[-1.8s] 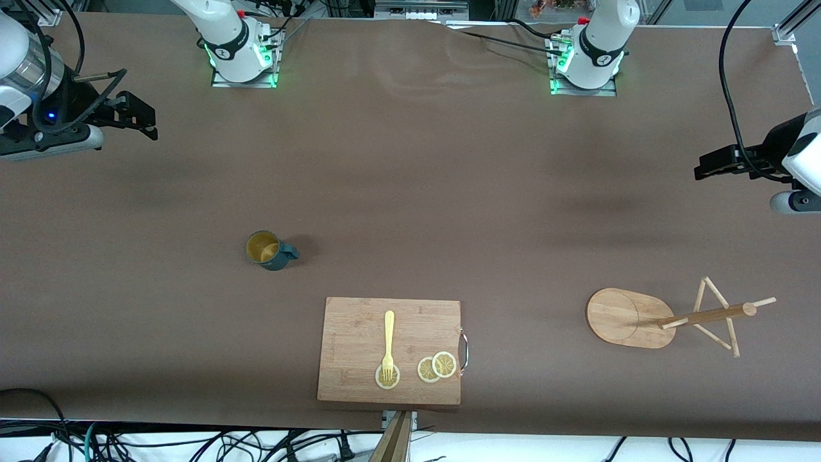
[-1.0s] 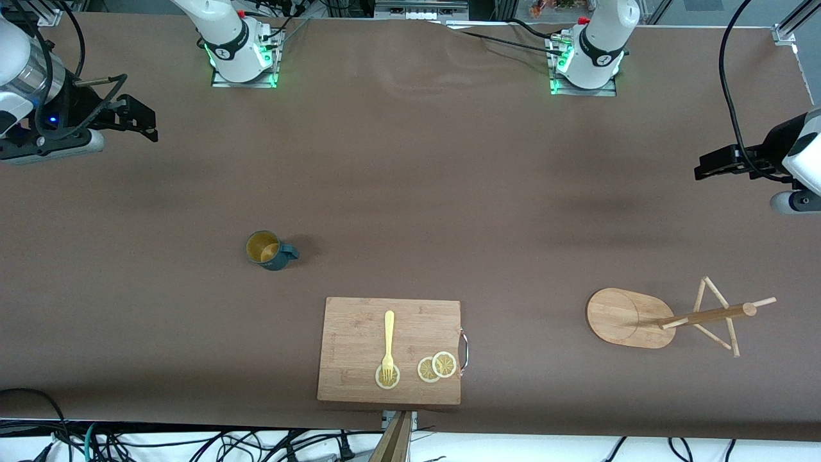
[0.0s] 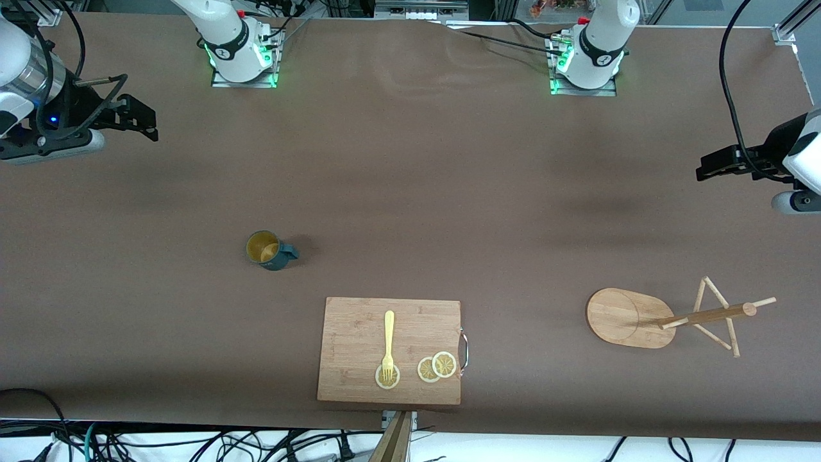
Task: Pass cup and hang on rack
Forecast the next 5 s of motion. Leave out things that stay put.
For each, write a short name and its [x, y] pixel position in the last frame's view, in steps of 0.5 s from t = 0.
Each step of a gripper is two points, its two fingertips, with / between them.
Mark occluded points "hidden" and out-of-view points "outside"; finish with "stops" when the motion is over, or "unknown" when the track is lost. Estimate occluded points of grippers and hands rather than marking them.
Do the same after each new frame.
teal mug with yellow interior: [269, 250] [269, 250] [269, 250] [269, 252] [269, 255] [271, 258] [271, 258] [272, 257] [289, 252] [355, 234] [442, 197]
robot's right gripper: [103, 145]/[154, 137] [109, 147]/[158, 139] [170, 194]/[211, 188] [220, 236]/[255, 232] [228, 244]/[259, 242] [224, 243]/[257, 241] [229, 249]/[261, 248] [243, 255]/[261, 254] [260, 256]/[262, 256] [328, 239]/[330, 239] [429, 191]/[430, 191]

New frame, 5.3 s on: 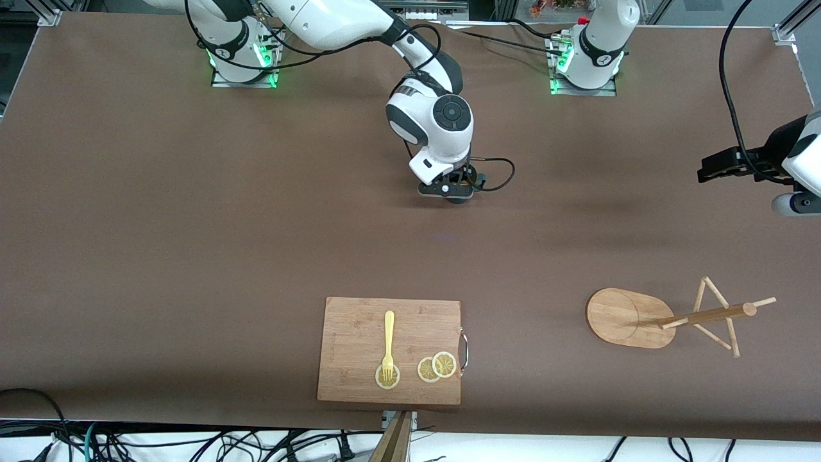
robot's left gripper: [701, 176]/[752, 175] [702, 177]/[753, 176] [701, 179]/[752, 178] [700, 179]/[751, 178] [700, 180]/[751, 179] [698, 180]/[749, 179] [670, 179]/[721, 182] [621, 172]/[668, 188] [585, 158]/[607, 193] [551, 170]/[558, 207] [519, 167]/[522, 202]
robot's right gripper: [443, 183]/[444, 183] [443, 185]/[444, 185] [439, 185]/[449, 187] [430, 182]/[454, 186] [373, 199]/[414, 207] [275, 213]/[319, 221] [135, 176]/[183, 176] [104, 158]/[152, 155] [85, 160]/[135, 157] [73, 161]/[126, 159] [82, 162]/[135, 159]

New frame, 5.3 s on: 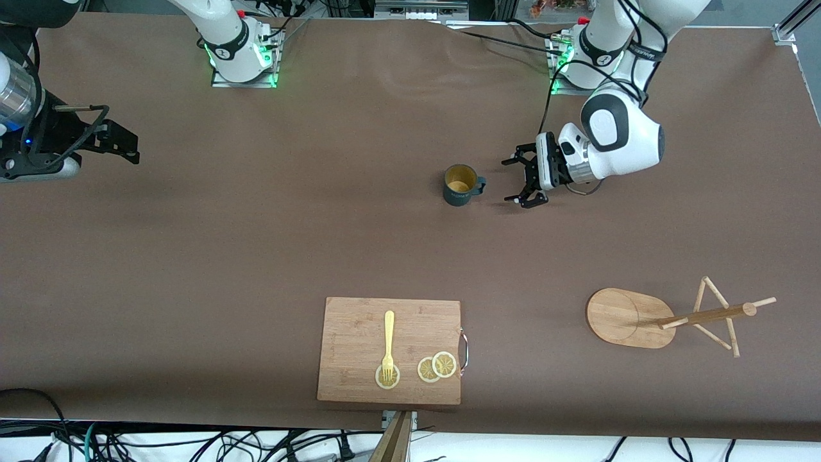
teal mug with yellow interior: [462, 185] [462, 185] [462, 185] [462, 185] [462, 185] [459, 184] [465, 186] [479, 194] [527, 185] [607, 182] [651, 211]
robot's left gripper: [502, 166]/[505, 199] [496, 169]/[500, 199] [489, 170]/[495, 199] [478, 166]/[484, 196] [473, 169]/[478, 197] [471, 180]/[472, 189] [473, 185]/[475, 192] [490, 189]/[492, 197] [541, 173]/[543, 181] [621, 163]/[622, 170] [662, 192]/[660, 193]

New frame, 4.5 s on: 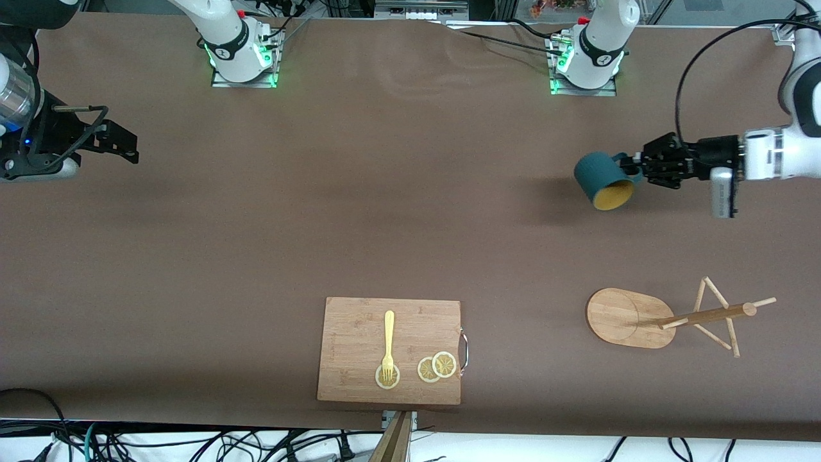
teal mug with yellow interior: [605, 181] [649, 210] [667, 237] [684, 263] [699, 276] [704, 284] stops
robot's left gripper: [618, 163]/[620, 169] [662, 191]/[660, 192] [682, 218]/[677, 218] [697, 246]/[690, 245] [713, 256]/[704, 255] [716, 265]/[707, 264] [709, 266]/[700, 266] [716, 261]/[692, 261] [712, 219]/[684, 220] [719, 188]/[709, 195] [690, 186]/[708, 196]

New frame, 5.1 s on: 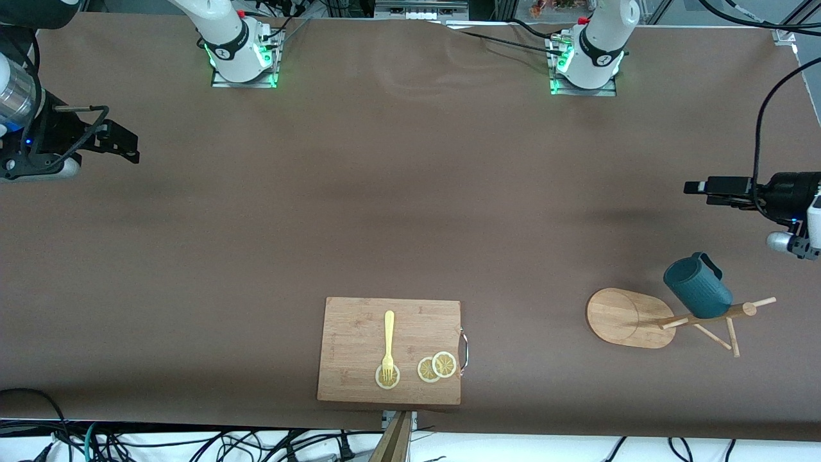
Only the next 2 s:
robot's left gripper: [686, 187]/[707, 197] [695, 197]/[733, 210] [740, 168]/[797, 180] [701, 156]/[753, 162] [700, 157]/[751, 162]

